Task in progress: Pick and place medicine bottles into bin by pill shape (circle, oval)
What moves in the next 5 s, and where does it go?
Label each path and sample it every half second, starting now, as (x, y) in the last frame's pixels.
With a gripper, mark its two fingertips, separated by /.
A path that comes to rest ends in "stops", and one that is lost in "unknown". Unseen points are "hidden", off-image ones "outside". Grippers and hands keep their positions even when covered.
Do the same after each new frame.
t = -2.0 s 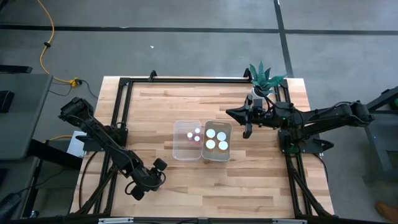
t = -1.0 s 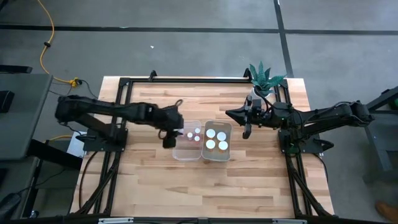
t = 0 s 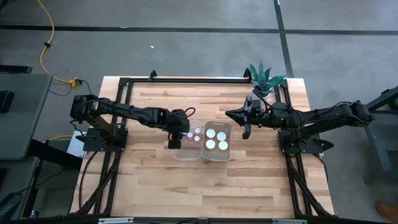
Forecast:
robot's left gripper: (186, 131)/(185, 135) (185, 132)/(184, 137) (186, 131)/(185, 138) (187, 120)/(186, 130) (170, 99)/(171, 108) (165, 106)/(165, 106) (165, 107)/(165, 107) (165, 116)/(165, 116) (152, 121)/(152, 121) (155, 127)/(155, 127) (157, 131)/(157, 131)

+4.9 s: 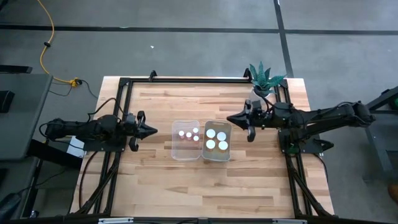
robot's right gripper: (226, 117)/(226, 117) (248, 120)/(248, 120) (257, 120)/(257, 120) (251, 126)/(251, 126) (250, 131)/(250, 131) stops

